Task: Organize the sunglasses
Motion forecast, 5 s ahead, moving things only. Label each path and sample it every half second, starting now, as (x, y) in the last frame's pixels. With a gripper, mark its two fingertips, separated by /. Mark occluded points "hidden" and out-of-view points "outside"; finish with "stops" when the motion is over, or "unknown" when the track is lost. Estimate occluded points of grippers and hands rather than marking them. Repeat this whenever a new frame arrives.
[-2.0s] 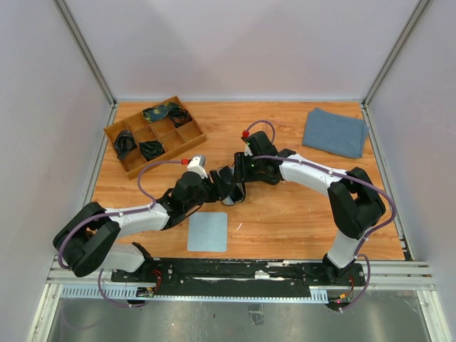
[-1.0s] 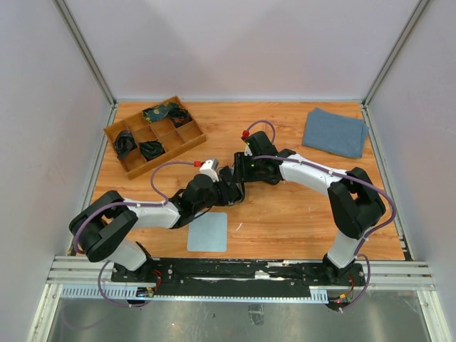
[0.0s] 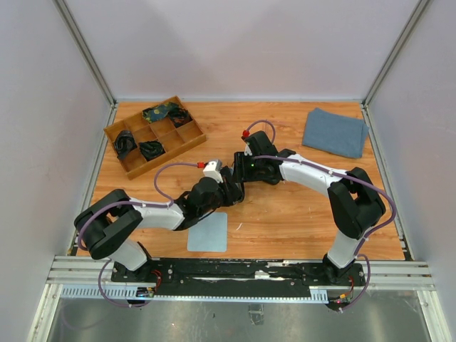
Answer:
robot's left gripper: (240, 191)/(241, 191) (242, 191)/(243, 191) (242, 190)/(243, 190) (241, 191)/(242, 191) (240, 191)/(241, 192) (242, 191)/(242, 191) (243, 191)/(243, 191) (241, 193)/(241, 193) (240, 192)/(240, 192) (227, 189)/(229, 189) (206, 189)/(210, 188)

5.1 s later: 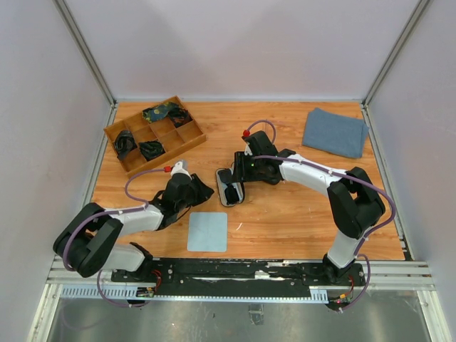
robot's left gripper: (208, 192)/(213, 190) (212, 193)/(219, 189) (215, 192)/(222, 188) (217, 190)/(223, 187) stops

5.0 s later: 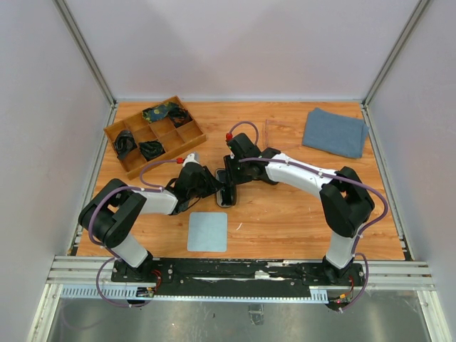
black glasses case with grey lining: (226, 187) (226, 187) (226, 188) (228, 188) (228, 189) (228, 190) (228, 191) (229, 191) (229, 191) (232, 186) (227, 177)
robot's left gripper: (218, 187)/(223, 185) (218, 186)/(223, 185) (219, 187)/(223, 185) (222, 185)/(227, 183) (223, 186)/(227, 184) (221, 189)/(225, 187) (222, 189)/(226, 187) (221, 190)/(225, 188) (220, 190)/(225, 188) (218, 188)/(223, 186) (203, 183)/(208, 181)
robot's right gripper: (227, 185)/(233, 183) (225, 184)/(232, 182) (223, 185)/(230, 184) (220, 187)/(227, 185) (230, 182)/(243, 180) (222, 180)/(238, 179) (222, 184)/(237, 183) (222, 185)/(234, 185) (223, 184)/(236, 184) (226, 180)/(239, 180) (221, 169)/(235, 168)

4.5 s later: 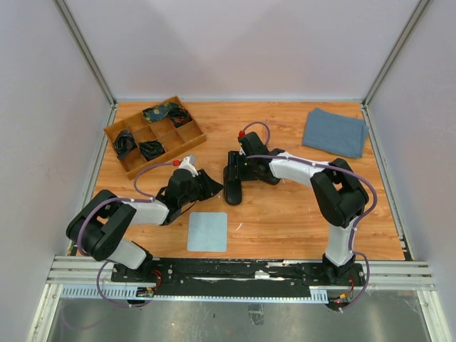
black glasses case with grey lining: (232, 186) (227, 177) (222, 167) (217, 160) stops
robot's left gripper: (218, 188)/(223, 186) (202, 184)/(207, 181) (195, 188)/(201, 186) (191, 188)/(203, 185) (190, 187)/(208, 183) (197, 186)/(214, 183) stops
robot's right gripper: (226, 179)/(239, 180) (221, 167)/(234, 167) (210, 153)/(222, 153) (214, 153)/(229, 152) (237, 152)/(257, 147) (256, 171)/(276, 159) (255, 174)/(272, 160) (253, 177)/(268, 163) (256, 176)/(268, 165) (256, 175)/(267, 166) (252, 178)/(267, 172)

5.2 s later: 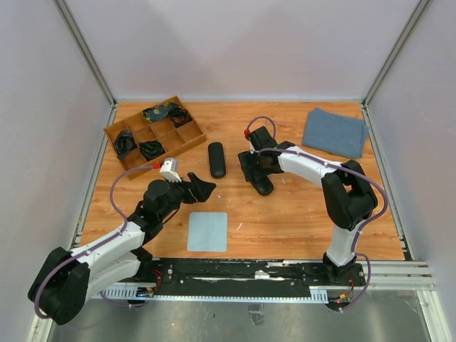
black glasses case with beige lining: (258, 178) (257, 177) (257, 177) (257, 177) (257, 177) (256, 177) (255, 180) (258, 185) (257, 185) (255, 187) (252, 190)
robot's left gripper: (197, 184)/(214, 184) (196, 184)/(213, 184) (196, 185)/(213, 184) (196, 185)/(213, 185) (196, 186)/(214, 185) (197, 187)/(214, 186) (211, 188)/(230, 187) (224, 190)/(244, 190) (230, 188)/(250, 187) (225, 191)/(246, 189) (223, 194)/(244, 192)
robot's right gripper: (247, 179)/(266, 173) (250, 177)/(269, 168) (247, 179)/(266, 170) (248, 180)/(265, 171) (251, 178)/(263, 172) (248, 178)/(261, 172) (247, 179)/(260, 175) (253, 184)/(266, 182) (250, 183)/(263, 182) (247, 186)/(259, 186) (247, 188)/(258, 188)

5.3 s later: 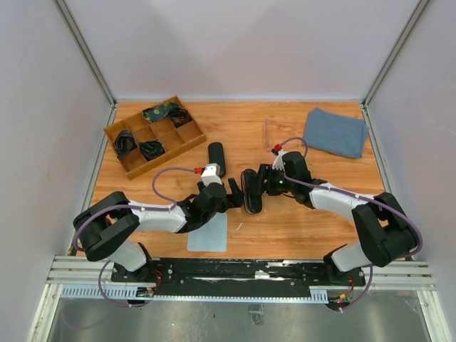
robot's left gripper: (222, 195)/(243, 193) (221, 195)/(241, 192) (219, 195)/(239, 192) (219, 194)/(239, 191) (219, 192)/(238, 188) (219, 189)/(238, 185) (220, 188)/(239, 184) (211, 192)/(231, 188) (206, 195)/(226, 191) (205, 196)/(226, 193) (211, 193)/(231, 191)
robot's right gripper: (246, 189)/(257, 190) (247, 189)/(257, 189) (247, 188)/(256, 189) (248, 187)/(256, 188) (248, 185)/(255, 187) (249, 180)/(256, 184) (247, 179)/(253, 183) (248, 182)/(253, 185) (249, 179)/(256, 185) (253, 182)/(264, 187) (263, 180)/(282, 180)

